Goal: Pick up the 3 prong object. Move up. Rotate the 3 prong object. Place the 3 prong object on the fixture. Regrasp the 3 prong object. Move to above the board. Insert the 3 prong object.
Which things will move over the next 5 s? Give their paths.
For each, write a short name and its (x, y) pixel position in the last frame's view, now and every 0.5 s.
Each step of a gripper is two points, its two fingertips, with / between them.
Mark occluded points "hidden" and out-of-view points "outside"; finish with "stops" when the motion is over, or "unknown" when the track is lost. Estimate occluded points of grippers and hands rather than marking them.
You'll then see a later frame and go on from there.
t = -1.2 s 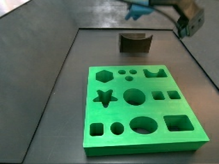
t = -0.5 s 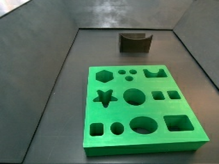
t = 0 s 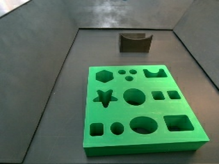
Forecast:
blue three-prong object: hidden (108, 1) (107, 3) (111, 4) (123, 5) (128, 9) (130, 13) (131, 20) (131, 28) (130, 34) (128, 38)
gripper: outside outside outside outside outside outside outside (144, 0)/outside (142, 22)/(127, 19) (138, 31)/(126, 26) (136, 35)/(126, 30)

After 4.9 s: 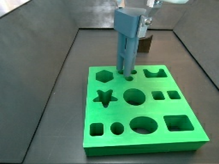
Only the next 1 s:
blue three-prong object: (128, 37) (129, 40) (130, 42)
gripper: (136, 34)/(125, 29) (138, 38)/(127, 33) (137, 39)/(127, 34)

